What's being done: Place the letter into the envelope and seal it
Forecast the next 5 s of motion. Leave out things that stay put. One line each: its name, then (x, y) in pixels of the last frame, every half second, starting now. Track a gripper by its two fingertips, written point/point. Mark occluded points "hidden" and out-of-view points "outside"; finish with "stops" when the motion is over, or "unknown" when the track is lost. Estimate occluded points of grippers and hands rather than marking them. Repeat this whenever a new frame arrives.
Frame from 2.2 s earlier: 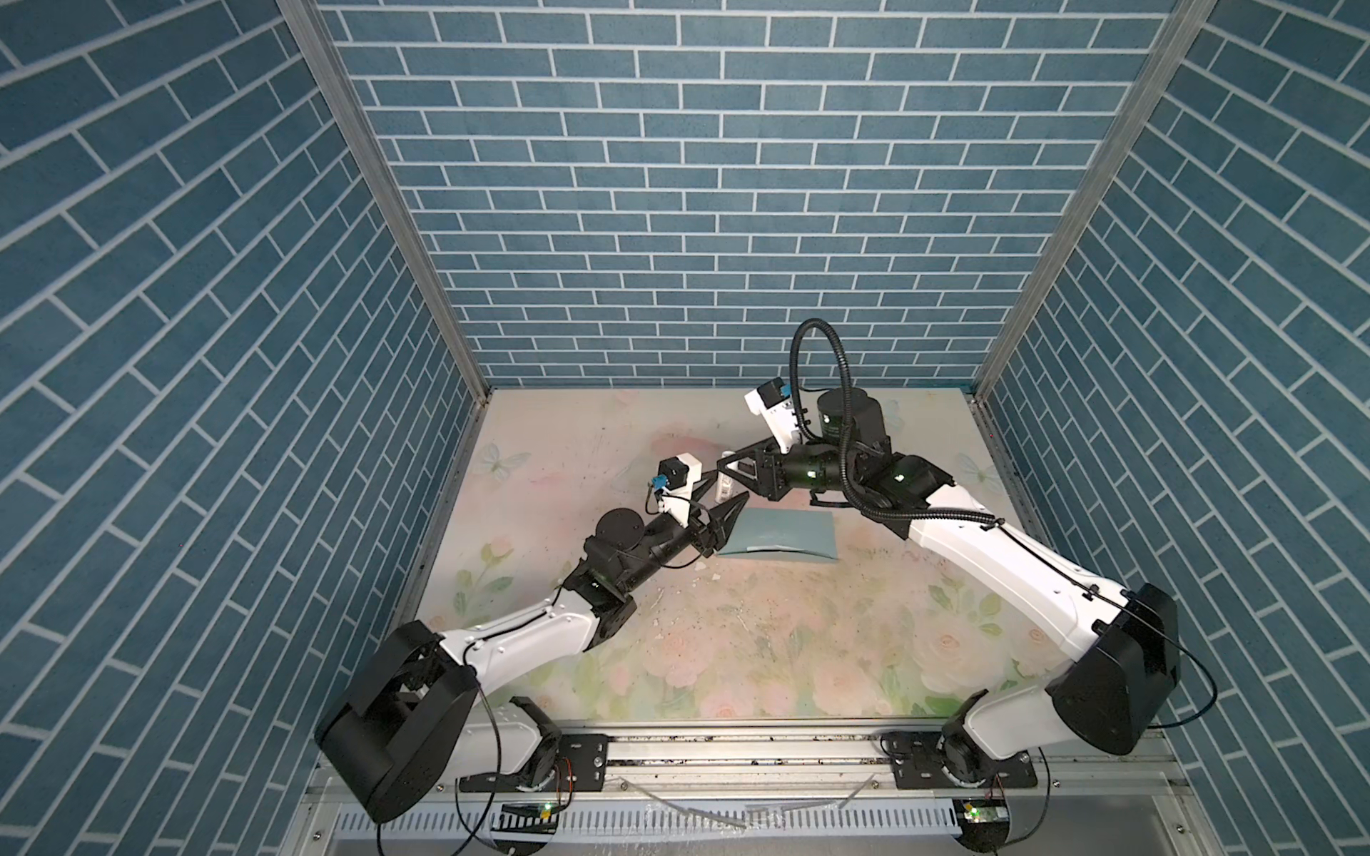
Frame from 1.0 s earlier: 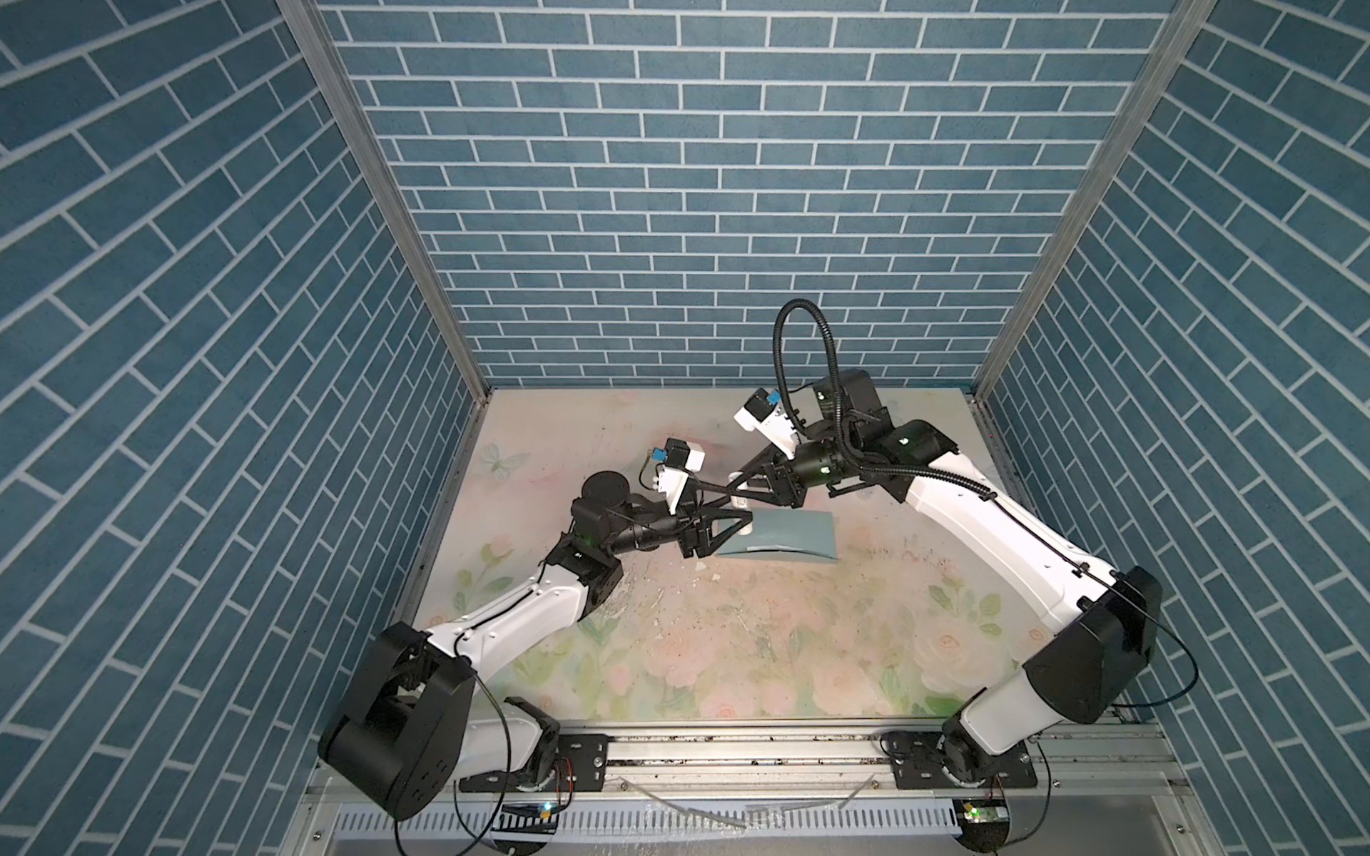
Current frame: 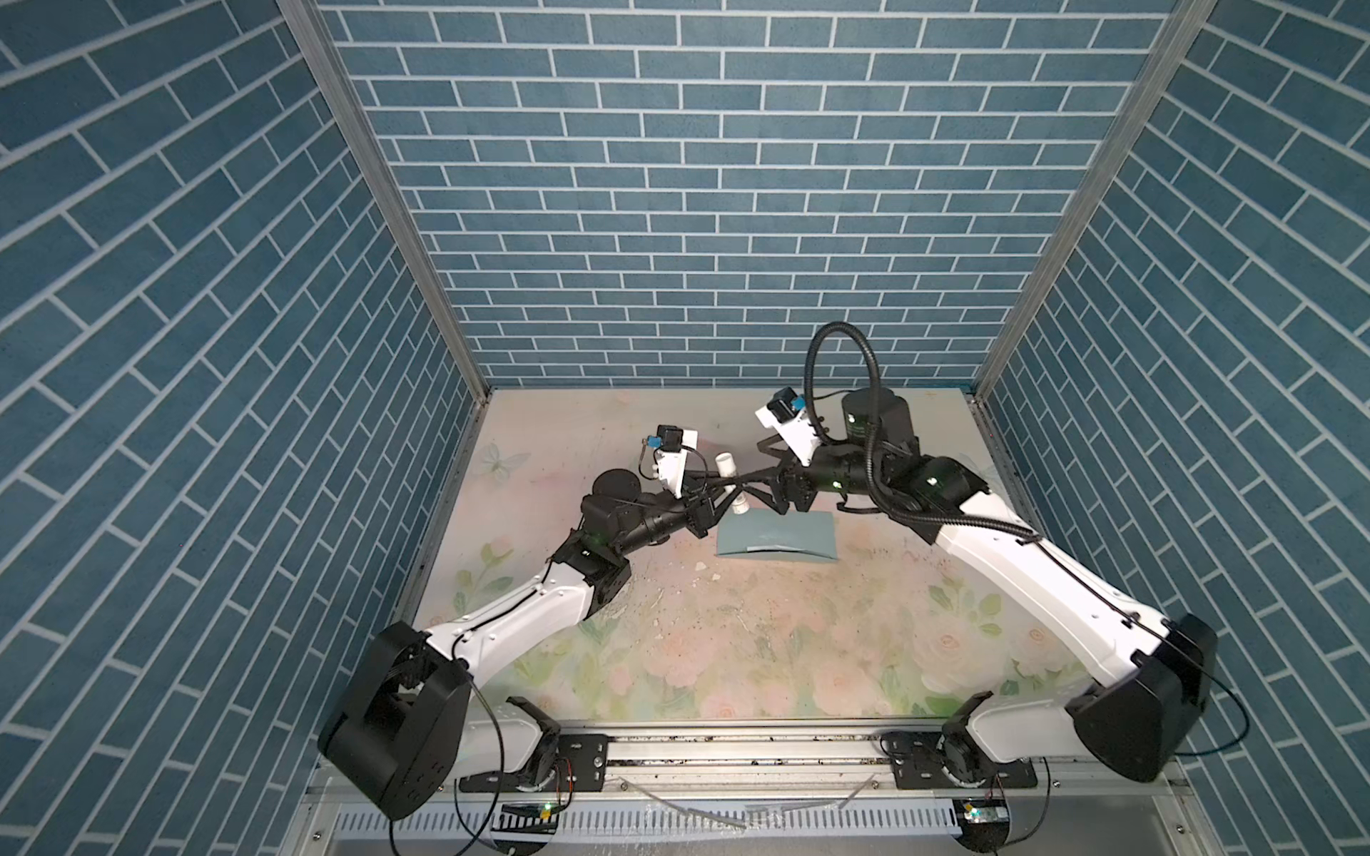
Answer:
white glue stick: (732, 484) (703, 459) (700, 456) (699, 456) (697, 450) (695, 436) (700, 442) stops
robot's left gripper: (736, 476)/(745, 481) (702, 453)/(711, 450) (701, 450)/(709, 445) (701, 449)/(709, 444) (698, 449)/(706, 444) (697, 428)/(705, 427) (705, 439)/(713, 438) stops
robot's right gripper: (736, 480)/(758, 448) (732, 497)/(757, 460) (708, 487)/(727, 462) (711, 479)/(722, 465) (710, 476)/(718, 466) (714, 452)/(716, 447) (722, 449)/(736, 425) (715, 479)/(737, 454) (714, 472)/(730, 455) stops

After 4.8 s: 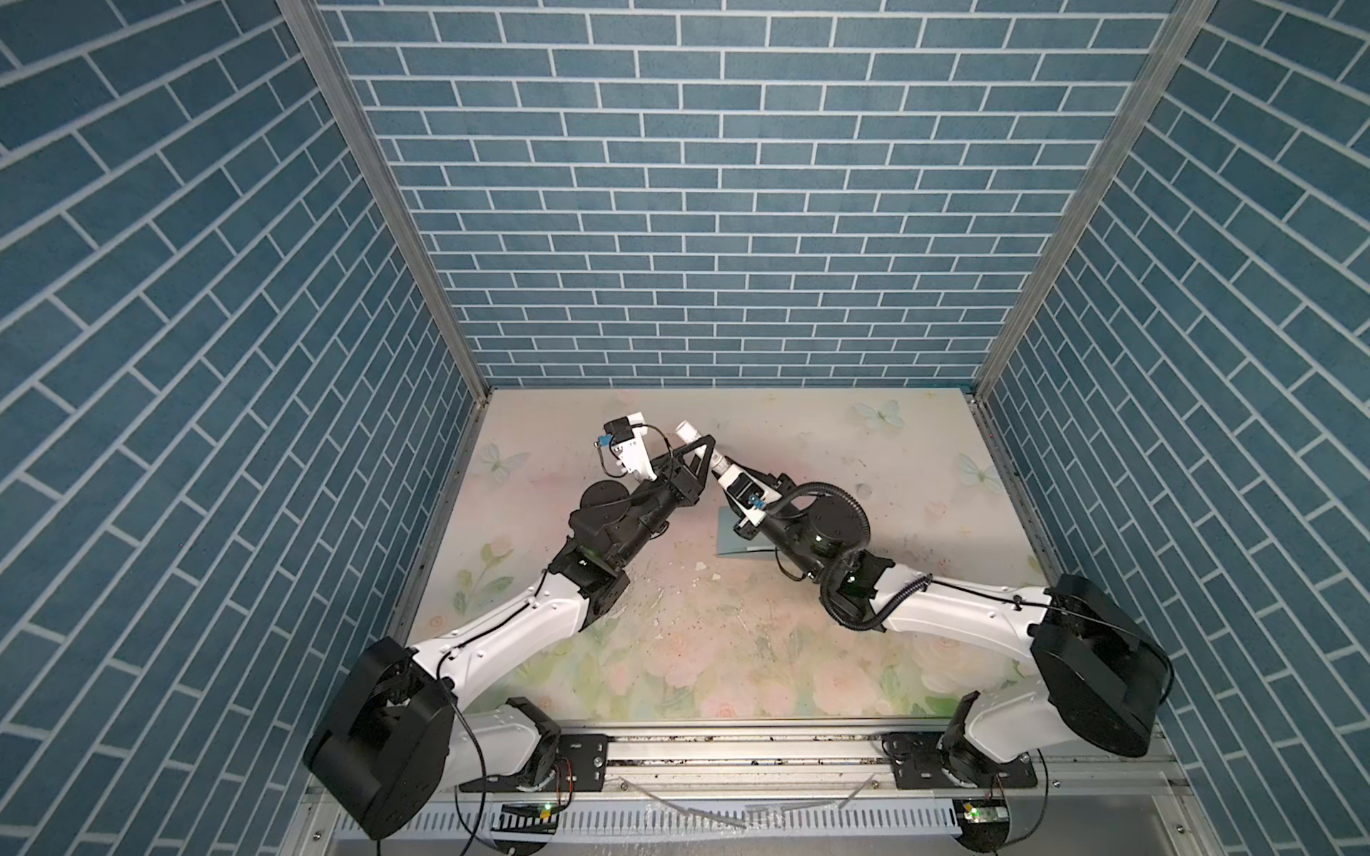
robot's right gripper: (715, 470)/(724, 460) (726, 458)/(728, 451) (738, 438)/(743, 424) (723, 483)/(753, 449) (720, 475)/(742, 453) (715, 468)/(728, 455) (718, 465)/(729, 454) (726, 449)/(728, 441) (741, 439)/(745, 421) (733, 468)/(759, 440) (720, 477)/(738, 457)

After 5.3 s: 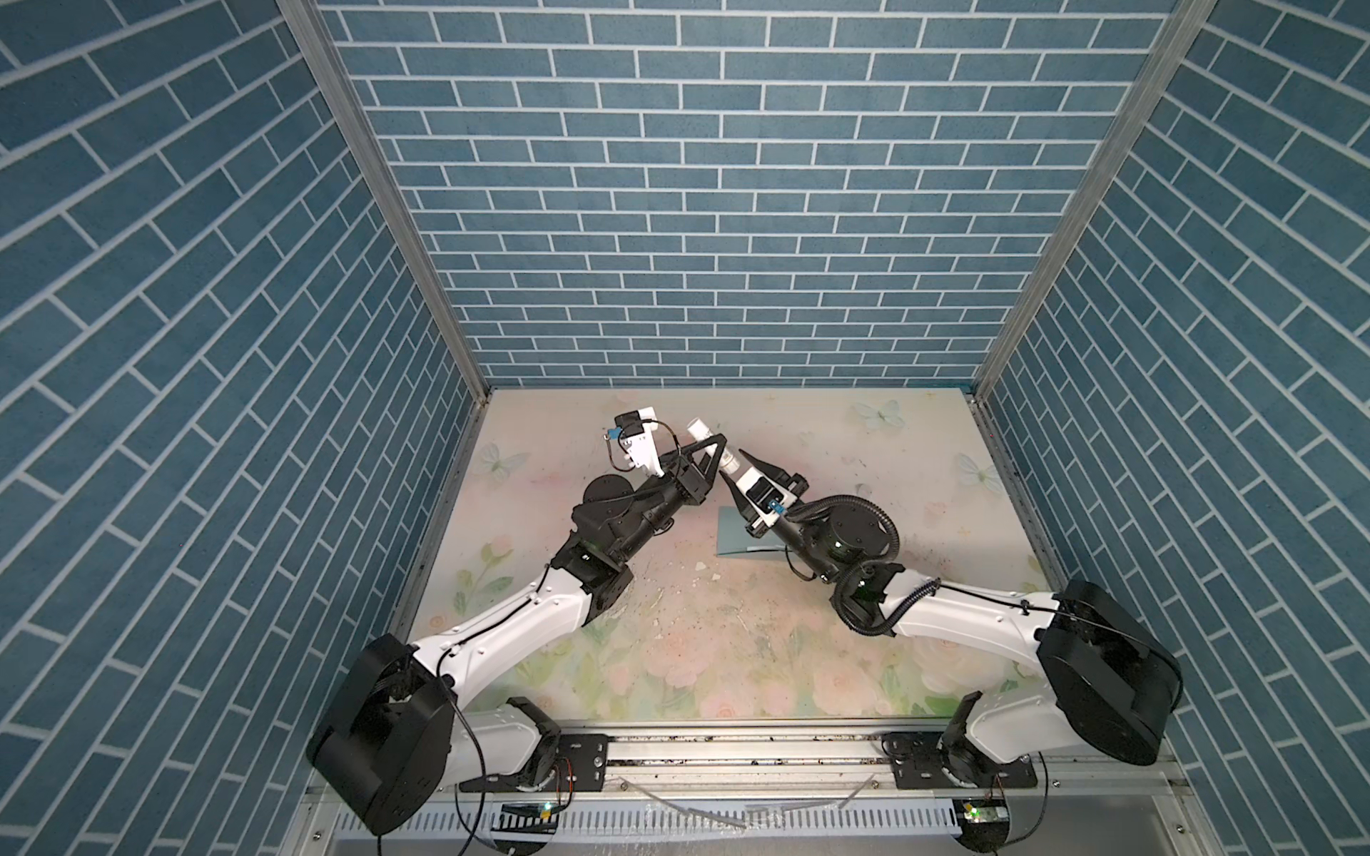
robot's right gripper: (721, 472)/(738, 453) (722, 465)/(732, 454) (732, 453)/(738, 444) (734, 439)/(735, 429) (736, 468)/(765, 437) (723, 473)/(744, 451) (726, 462)/(739, 449) (729, 455)/(739, 444) (730, 444)/(730, 439) (754, 441)/(781, 409) (722, 478)/(748, 449)

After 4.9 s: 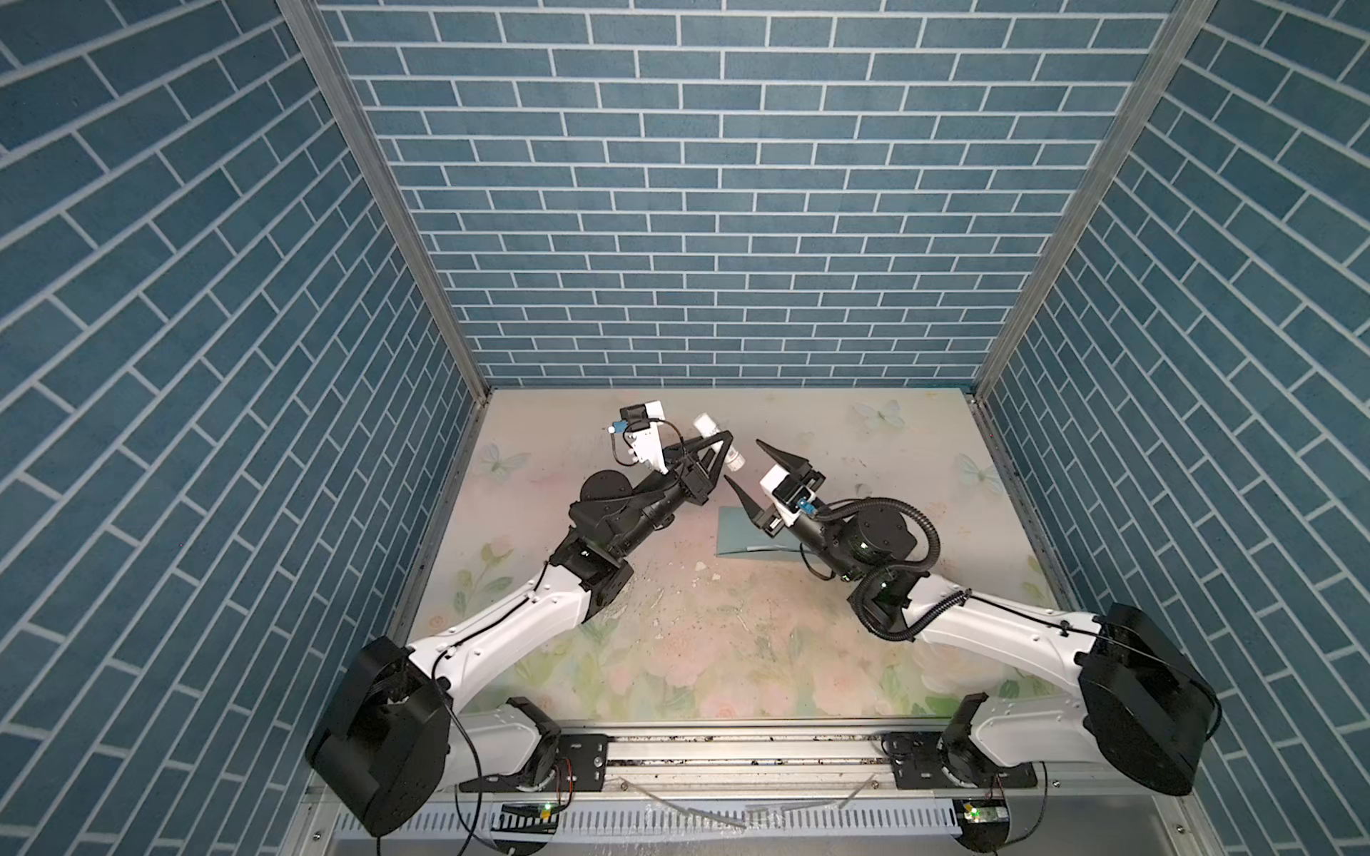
robot's right gripper: (726, 476)/(755, 444) (723, 473)/(741, 455) (729, 462)/(738, 453) (733, 449)/(736, 443) (748, 433)/(755, 418) (728, 476)/(754, 444) (725, 468)/(739, 454) (729, 461)/(740, 451) (735, 444)/(737, 438) (765, 405)/(771, 397) (740, 472)/(761, 443)

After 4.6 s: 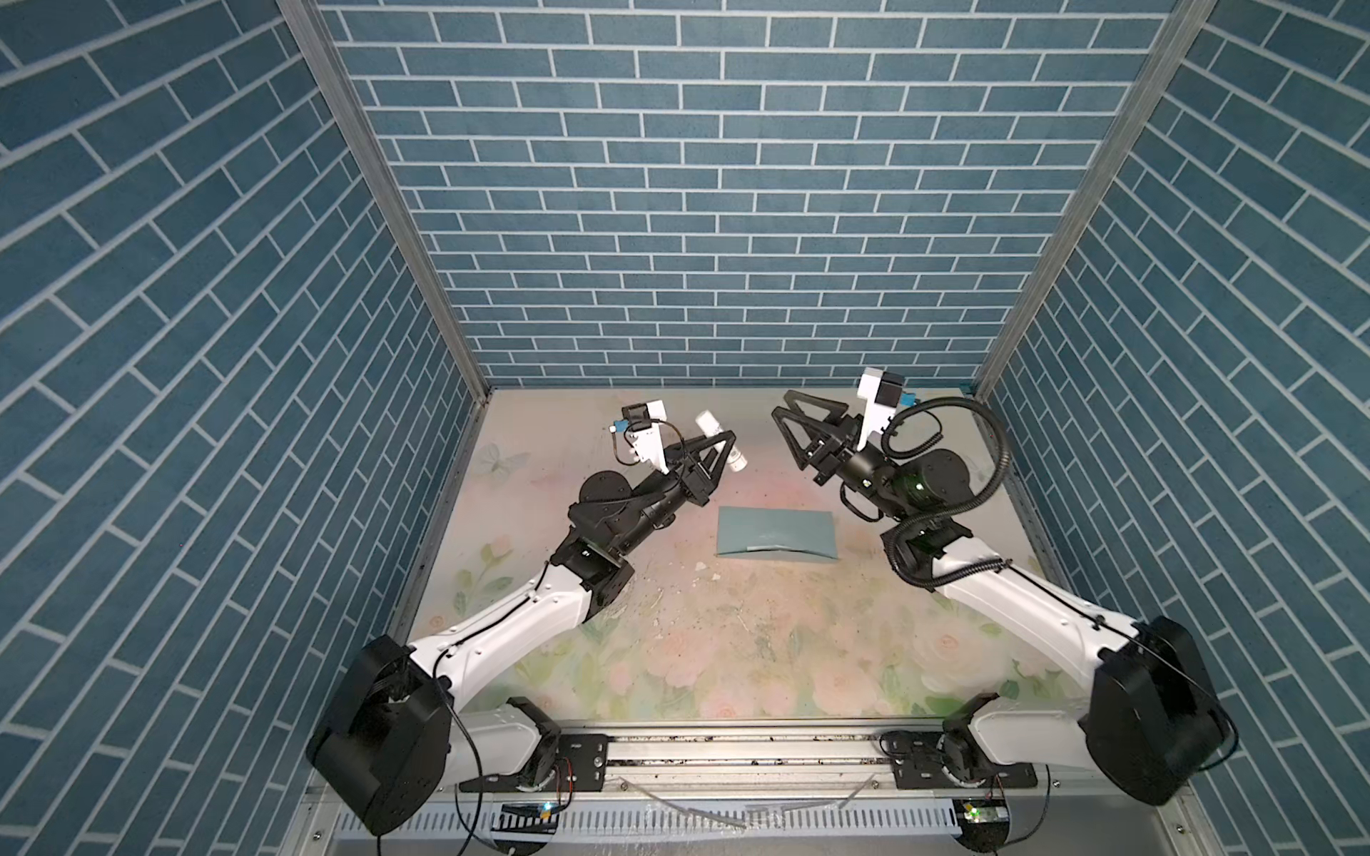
robot's right gripper: (775, 410)/(785, 396) (730, 479)/(751, 449) (726, 471)/(741, 454) (730, 465)/(740, 454) (735, 457)/(741, 448) (731, 469)/(761, 435) (738, 460)/(767, 435) (734, 458)/(759, 438) (729, 451)/(752, 432) stops

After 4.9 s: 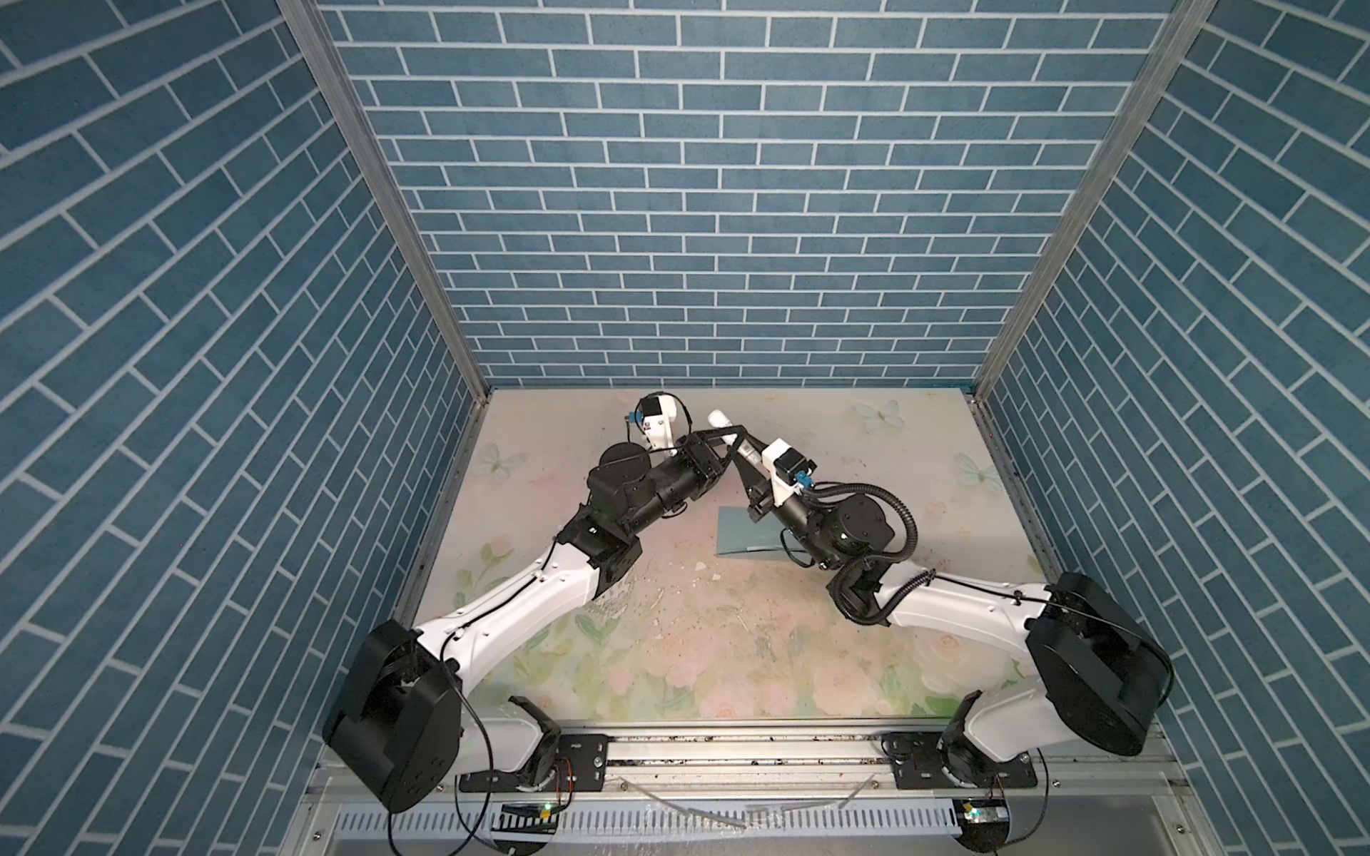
white glue stick: (734, 439) (775, 444) (780, 482) (770, 498) (765, 508) (764, 511) (758, 516) (762, 526) (764, 529) (768, 524) (805, 494)
robot's left gripper: (740, 437)/(745, 430) (708, 434)/(734, 432) (721, 444)/(754, 502) (754, 488)/(763, 546) (757, 497)/(761, 539) (759, 507)/(761, 524) (758, 513)/(762, 530) (765, 521)/(768, 538) (767, 528)/(770, 545) (766, 526)/(769, 544) (751, 491)/(770, 539)
robot's right gripper: (731, 445)/(743, 435) (770, 448)/(783, 438) (777, 487)/(786, 477) (772, 509)/(780, 499) (764, 514)/(771, 505) (762, 521)/(769, 512) (768, 520)/(796, 478) (768, 535)/(784, 499) (757, 540)/(765, 514) (755, 534)/(759, 520) (787, 489)/(798, 479)

